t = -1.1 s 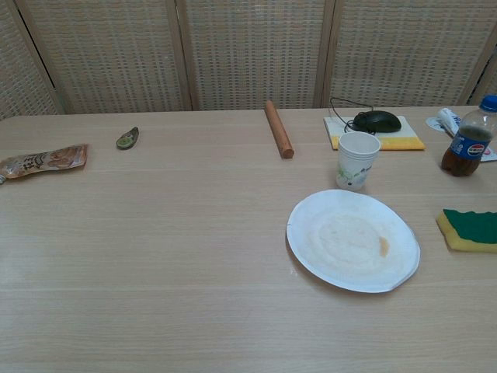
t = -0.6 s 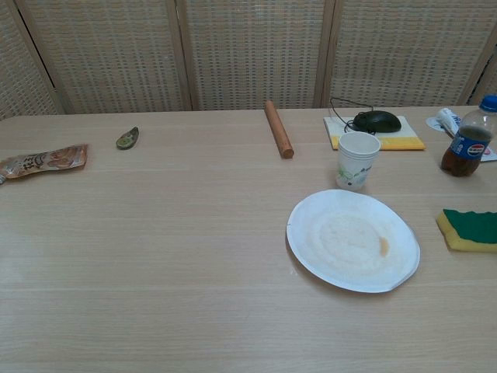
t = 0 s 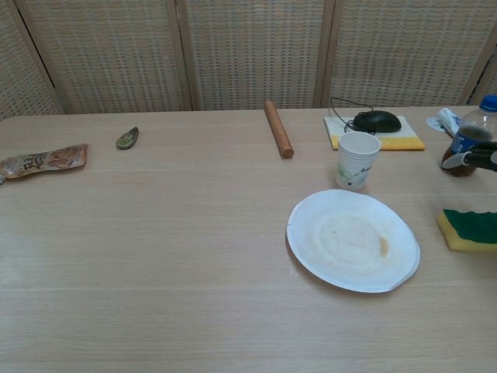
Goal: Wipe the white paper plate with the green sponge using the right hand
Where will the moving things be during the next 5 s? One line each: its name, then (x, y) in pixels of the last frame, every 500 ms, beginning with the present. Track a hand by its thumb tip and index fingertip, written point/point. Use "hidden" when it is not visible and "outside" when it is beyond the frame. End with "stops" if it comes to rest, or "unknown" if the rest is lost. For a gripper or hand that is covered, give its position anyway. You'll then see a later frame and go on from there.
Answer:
green and yellow sponge: (475, 231) (475, 231) (474, 230) (445, 218) (366, 211) (347, 225) (366, 235) (376, 244) (374, 244) (365, 225) (369, 227)
white paper plate: (353, 241) (353, 241) (353, 241) (353, 241) (353, 241) (353, 241) (358, 242) (365, 243) (368, 244) (362, 243) (362, 242)
right robot hand: (495, 225)/(443, 166) (481, 243)/(437, 194) (478, 249)/(443, 210) (445, 234)/(416, 194) (365, 225)/(338, 180) (343, 237)/(322, 197) (361, 249)/(340, 209) (368, 260)/(349, 220) (365, 262)/(347, 222) (356, 241)/(339, 200) (357, 239)/(345, 199)

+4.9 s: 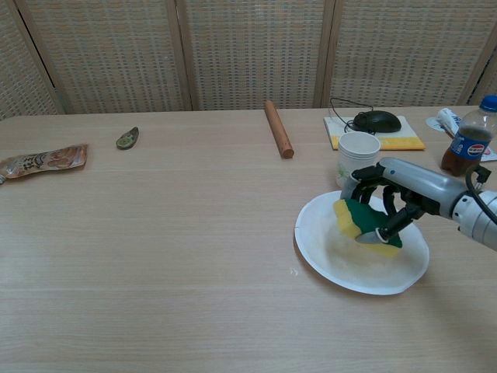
green and yellow sponge: (367, 227) (374, 229) (381, 239) (378, 235) (374, 228) (375, 233) (374, 236) (373, 239) (395, 212) (434, 197) (441, 216)
right robot hand: (356, 239)/(342, 200) (360, 235)/(354, 197) (366, 246)/(360, 212) (362, 241)/(356, 211) (359, 232)/(354, 205) (361, 238)/(356, 210) (359, 241)/(353, 214) (358, 245)/(351, 219) (380, 220)/(372, 195) (427, 212)/(404, 178) (446, 228)/(408, 165)

